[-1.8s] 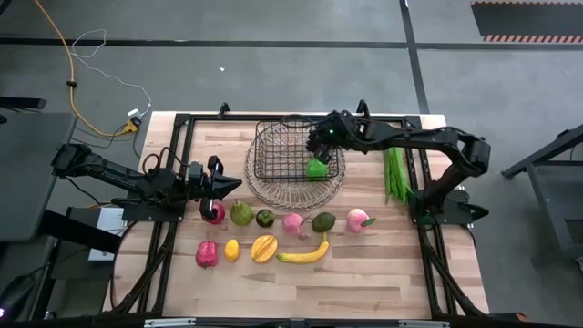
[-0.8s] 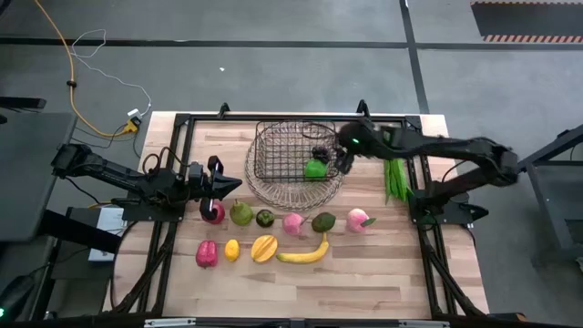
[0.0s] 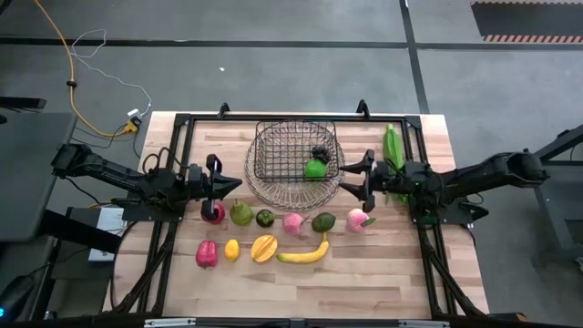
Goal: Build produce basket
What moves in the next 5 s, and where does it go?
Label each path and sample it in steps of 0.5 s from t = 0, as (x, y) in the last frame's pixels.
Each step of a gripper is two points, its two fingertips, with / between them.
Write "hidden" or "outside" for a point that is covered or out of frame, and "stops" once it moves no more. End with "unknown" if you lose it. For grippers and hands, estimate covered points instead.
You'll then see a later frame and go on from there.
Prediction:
green pear: (241, 214) (241, 214) (241, 214) (241, 214) (241, 214) (241, 214) (241, 214) (241, 214) (246, 207) (251, 201) (255, 194)
robot's left gripper: (242, 181)/(242, 181) (245, 186)/(245, 188) (251, 186)/(252, 200) (241, 187)/(246, 200) (236, 191)/(242, 202) (234, 191)/(241, 200) (237, 196)/(240, 201) (240, 199)/(242, 202) (240, 200)/(241, 202) (241, 197)/(242, 197) (250, 187)/(250, 187)

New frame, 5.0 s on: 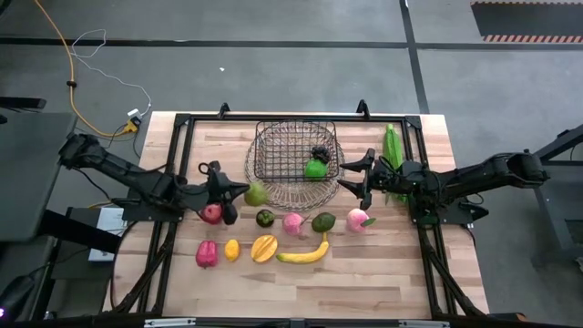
green pear: (255, 194) (267, 179) (279, 163) (285, 154) (282, 153) (280, 153) stops
robot's left gripper: (250, 187)/(250, 187) (252, 192)/(252, 192) (261, 163)/(261, 164) (287, 140)/(287, 140) (282, 137)/(282, 137) (283, 140)/(283, 141) (276, 138)/(276, 139) (273, 136)/(276, 140) (281, 129)/(286, 139) (273, 175)/(273, 188) (257, 190)/(258, 204)

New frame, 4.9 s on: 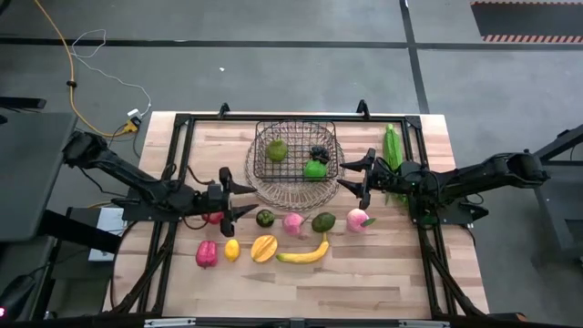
yellow starfruit: (264, 248) (264, 248) (264, 248) (264, 248) (265, 248) (265, 249) (259, 227) (262, 208) (265, 197) (263, 194) (267, 184)
robot's left gripper: (257, 190)/(259, 204) (259, 192)/(259, 205) (264, 226)/(267, 239) (266, 238)/(271, 248) (265, 241)/(271, 251) (267, 244)/(269, 248) (265, 231)/(265, 232) (261, 208)/(261, 209) (260, 191)/(260, 192) stops
robot's right gripper: (337, 179)/(339, 166) (337, 179)/(339, 166) (337, 179)/(339, 166) (337, 179)/(339, 166) (337, 179)/(339, 166) (337, 179)/(339, 166) (337, 180)/(339, 166) (337, 179)/(339, 166) (337, 185)/(337, 171) (337, 186)/(337, 172) (337, 195)/(336, 180)

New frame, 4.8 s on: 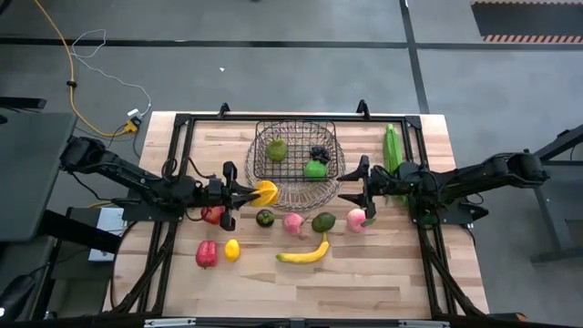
yellow starfruit: (263, 193) (272, 169) (280, 154) (279, 160) (279, 166) stops
robot's left gripper: (260, 193)/(260, 194) (269, 165)/(270, 166) (281, 151)/(282, 152) (281, 153)/(281, 154) (279, 155)/(282, 161) (280, 138)/(285, 147) (262, 184)/(261, 194) (253, 189)/(252, 200) stops
robot's right gripper: (338, 194)/(336, 180) (338, 194)/(336, 179) (338, 194)/(336, 179) (338, 193)/(337, 178) (338, 193)/(337, 178) (338, 193)/(337, 178) (338, 193)/(337, 178) (338, 193)/(337, 178) (339, 192)/(337, 177) (325, 238)/(319, 223) (321, 261)/(315, 246)

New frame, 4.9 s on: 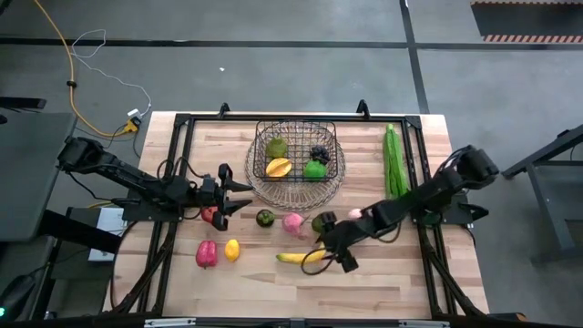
yellow banana: (305, 255) (305, 255) (307, 255) (308, 252) (307, 233) (304, 210) (302, 188) (300, 171) (297, 157) (295, 146) (295, 154)
robot's right gripper: (323, 258)/(317, 244) (322, 262)/(316, 249) (323, 263)/(318, 249) (322, 260)/(320, 253) (327, 269)/(323, 262) (319, 273)/(315, 265) (307, 207)/(307, 198) (304, 190)/(304, 182) (304, 188)/(304, 180) (305, 163)/(306, 155) (305, 169)/(306, 162)

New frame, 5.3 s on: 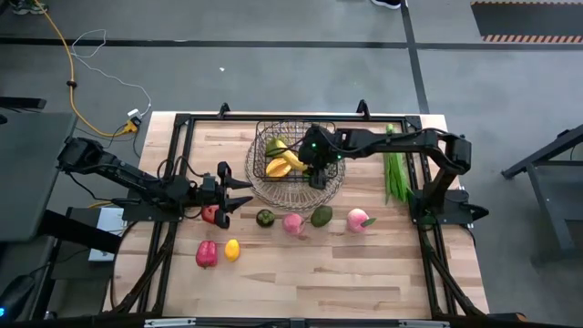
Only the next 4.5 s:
robot's left gripper: (253, 186)/(253, 197) (253, 185)/(253, 196) (253, 186)/(253, 197) (253, 190)/(252, 202) (253, 190)/(252, 201) (253, 193)/(251, 207) (254, 193)/(250, 214) (248, 223)/(243, 243) (239, 244)/(232, 265) (239, 244)/(228, 262)
robot's right gripper: (304, 173)/(304, 167) (303, 172)/(306, 160) (325, 177)/(327, 164) (331, 196)/(329, 182) stops

